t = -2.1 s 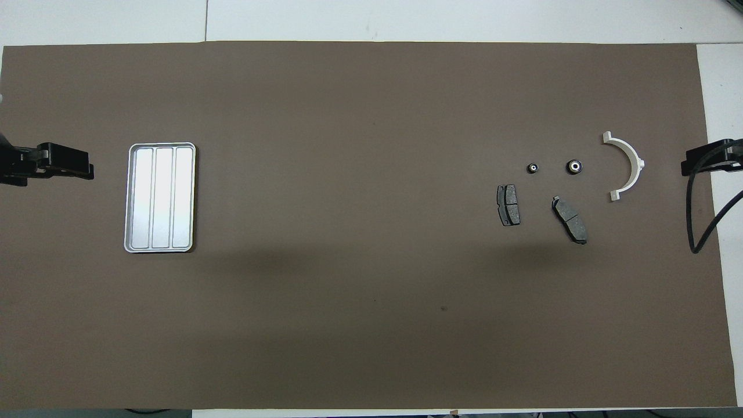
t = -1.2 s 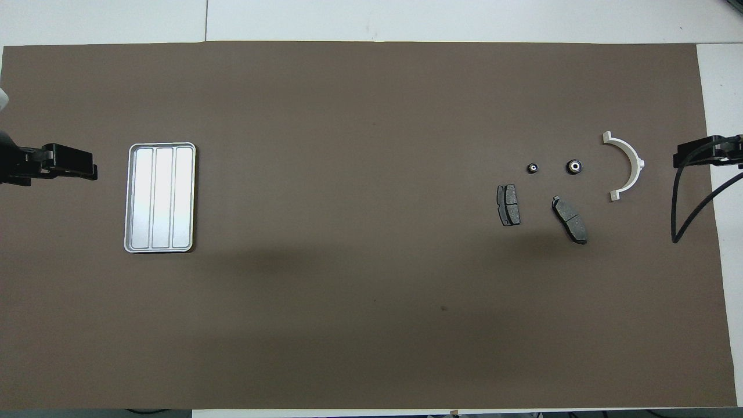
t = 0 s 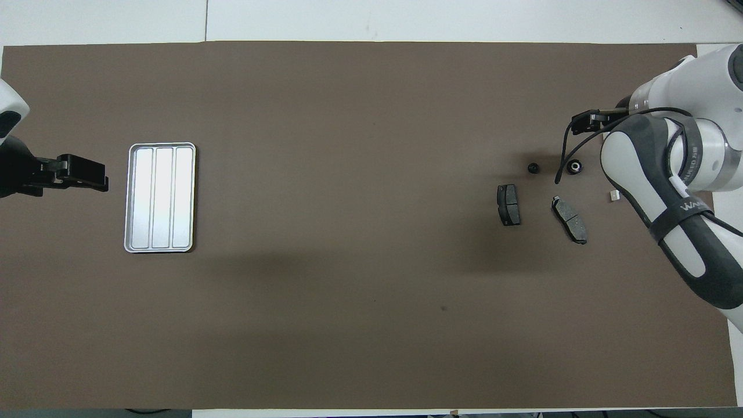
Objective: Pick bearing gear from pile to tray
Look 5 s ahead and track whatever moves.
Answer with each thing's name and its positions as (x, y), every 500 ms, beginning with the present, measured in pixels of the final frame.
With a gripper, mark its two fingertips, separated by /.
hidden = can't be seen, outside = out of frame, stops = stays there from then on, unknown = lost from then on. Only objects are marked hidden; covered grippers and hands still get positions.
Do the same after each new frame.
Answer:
larger black bearing gear: (574, 167) (574, 167) (574, 167) hidden (572, 165) (580, 147) hidden hidden (402, 165) (391, 174) (389, 178)
robot's left gripper: (100, 183)/(38, 189) (93, 187)/(31, 195) (99, 187)/(37, 197) (112, 185)/(53, 200) (122, 190)/(63, 206) (138, 195)/(80, 213) (140, 196)/(83, 214) (140, 197)/(83, 215) (139, 195)/(82, 213) (141, 198)/(85, 216) (143, 197)/(88, 216)
robot's right gripper: (619, 131)/(576, 130) (602, 142)/(562, 141) (593, 150)/(554, 148) (588, 157)/(549, 157) (577, 160)/(561, 159) (596, 139)/(582, 139) (521, 126)/(507, 123) (443, 143)/(430, 140) (412, 158)/(399, 154) (400, 166)/(388, 162) (397, 172)/(385, 167)

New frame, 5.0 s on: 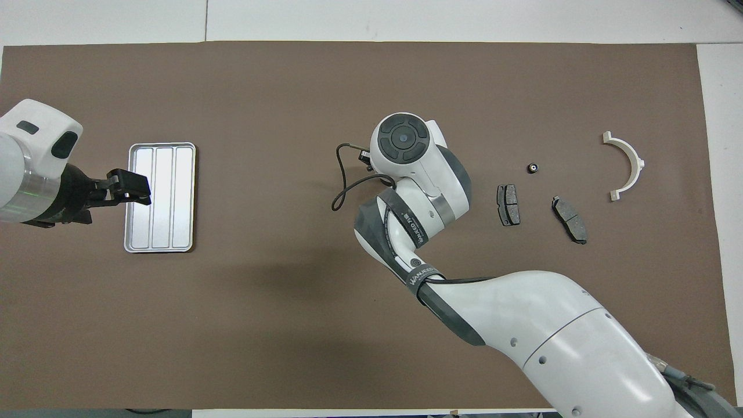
robot's left gripper: (143, 197)/(88, 216) (145, 196)/(90, 215) (215, 185)/(163, 206) (329, 169)/(284, 192) (380, 150)/(342, 173) (396, 162)/(362, 185) (406, 163)/(373, 186) (399, 161)/(367, 184) (398, 166)/(366, 188) (396, 172)/(376, 186) (390, 175)/(379, 183)
robot's right gripper: (396, 172)/(384, 167) (416, 172)/(382, 158) (482, 138)/(442, 129) (571, 133)/(526, 135) (554, 165)/(513, 169) (563, 168)/(521, 171) (564, 162)/(523, 164) (561, 162)/(521, 161) (560, 167)/(521, 166) (554, 171)/(516, 171) (541, 170)/(527, 170)

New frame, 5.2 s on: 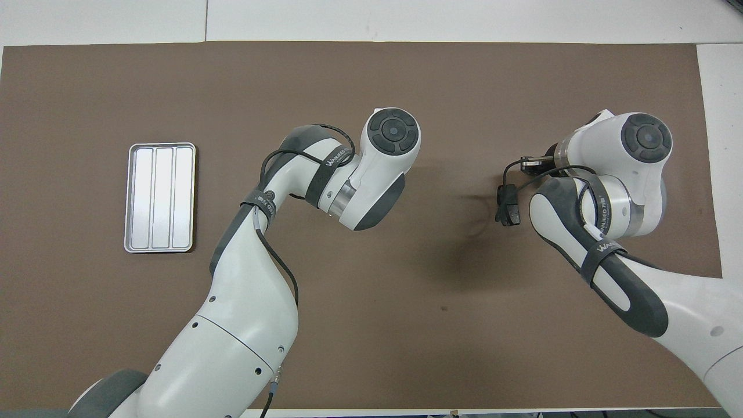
larger black bearing gear: hidden hidden (245, 171) (187, 184) (159, 197) (169, 214) (168, 217) (166, 218) hidden hidden (166, 218)
smaller black bearing gear: (532, 168) hidden hidden hidden hidden hidden hidden hidden (369, 175) (369, 175) hidden
robot's left gripper: (384, 173)/(372, 182) (320, 167)/(306, 176) (232, 185)/(215, 191) (179, 189)/(162, 193) (161, 199)/(145, 202) (170, 213)/(155, 216) (171, 217)/(156, 220) (175, 215)/(151, 220) (190, 179)/(160, 188) (308, 163)/(279, 178) (370, 158)/(346, 172)
robot's right gripper: (539, 169)/(529, 169) (549, 149)/(539, 149) (471, 141)/(460, 138) (402, 172)/(392, 169) (380, 179)/(370, 176) (375, 176)/(366, 173) (374, 178)/(365, 175) (392, 176)/(364, 166) (503, 104)/(454, 98) (729, 85)/(663, 92) outside/(708, 122)

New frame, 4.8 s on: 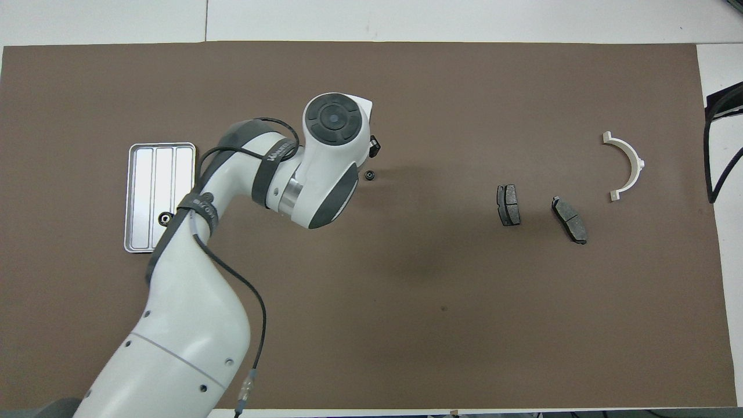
smaller black bearing gear: (369, 175) hidden hidden hidden hidden hidden (176, 150) (161, 170) (161, 175) (159, 181) (158, 182)
robot's left gripper: (358, 160)/(333, 176) (372, 154)/(348, 169) (381, 161)/(357, 177) (378, 164)/(362, 175) (365, 161)/(357, 167) (264, 161)/(254, 166) (171, 153)/(160, 155) (156, 172)/(146, 174) (159, 175)/(149, 177) (162, 175)/(148, 178) (142, 152)/(96, 164)
robot's right gripper: outside/(712, 113) outside/(689, 133) (712, 149)/(656, 151) (679, 147)/(624, 146) (694, 151)/(636, 150) (684, 158)/(624, 159) (667, 160)/(609, 162) (667, 160)/(608, 162) (670, 162)/(611, 164) (680, 165)/(621, 166) (677, 167)/(619, 168)

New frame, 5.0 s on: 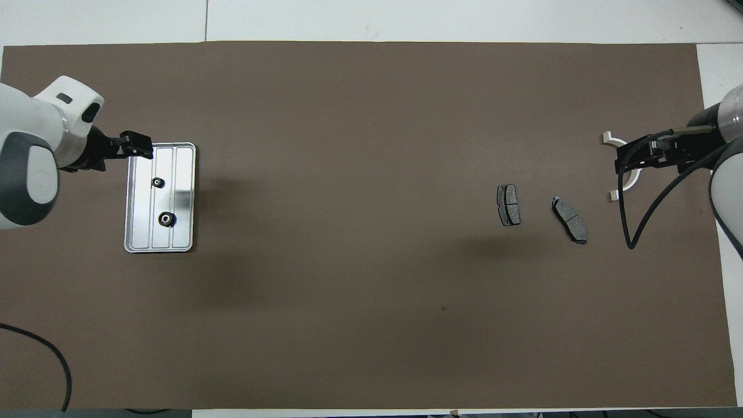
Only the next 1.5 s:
robot's left gripper: (146, 153)/(101, 164) (96, 168)/(42, 182) (83, 176)/(28, 188) (94, 165)/(36, 173)

